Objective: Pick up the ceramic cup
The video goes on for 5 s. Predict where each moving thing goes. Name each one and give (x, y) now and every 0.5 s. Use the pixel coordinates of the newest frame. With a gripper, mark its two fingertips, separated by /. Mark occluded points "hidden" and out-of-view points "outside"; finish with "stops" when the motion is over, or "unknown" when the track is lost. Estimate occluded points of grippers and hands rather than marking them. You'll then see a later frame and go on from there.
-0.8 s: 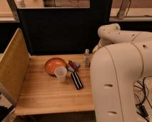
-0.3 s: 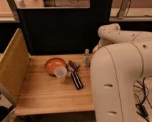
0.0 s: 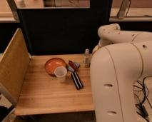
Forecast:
robot's right gripper: (94, 55)/(109, 56) (94, 55)/(109, 56) (94, 55)/(109, 56) (92, 52)/(108, 52) (86, 49)/(101, 47) (72, 60)/(86, 52) (68, 63)/(81, 55) (71, 67)/(84, 59) (64, 71)/(76, 62) (58, 73)/(69, 64) (58, 73)/(68, 64)

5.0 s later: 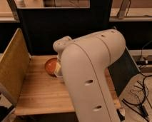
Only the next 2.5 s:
translucent white cup: (61, 74) (61, 74) (61, 74) (61, 74) (63, 69) (65, 64)
robot's right gripper: (58, 73)/(68, 64) (59, 73)/(70, 64) (59, 75)/(69, 68) (62, 74)/(65, 71) (64, 71)/(64, 70) (68, 64)/(69, 64)

